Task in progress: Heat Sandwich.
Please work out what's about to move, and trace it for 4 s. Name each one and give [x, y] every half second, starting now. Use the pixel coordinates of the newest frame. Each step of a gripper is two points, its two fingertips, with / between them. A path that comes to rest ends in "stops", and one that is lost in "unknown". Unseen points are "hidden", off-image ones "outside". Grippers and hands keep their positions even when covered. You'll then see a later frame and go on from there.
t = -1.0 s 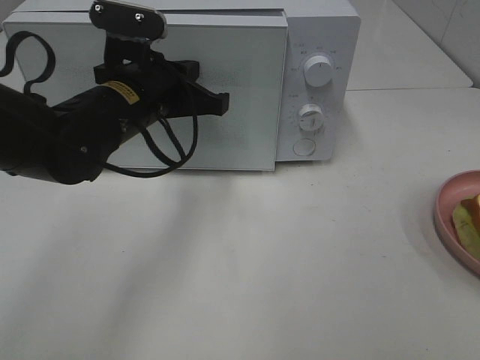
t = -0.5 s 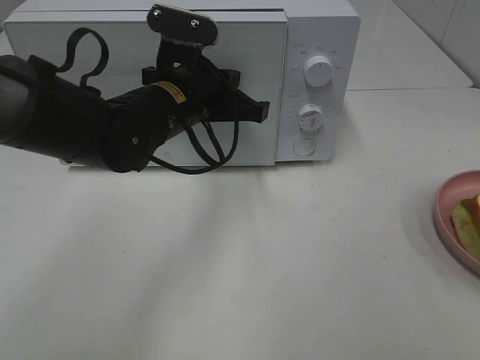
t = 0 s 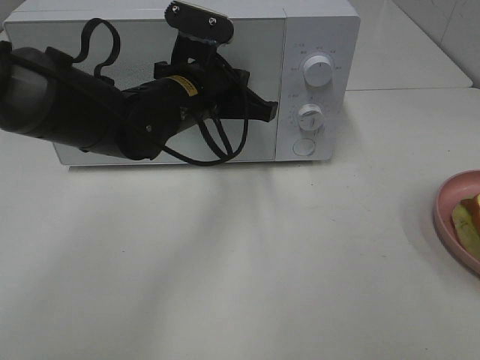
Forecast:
black robot gripper: [273, 115]/[275, 105] [262, 126]/[264, 116] [235, 148]/[238, 137] [217, 162]/[221, 151] outside outside outside outside outside

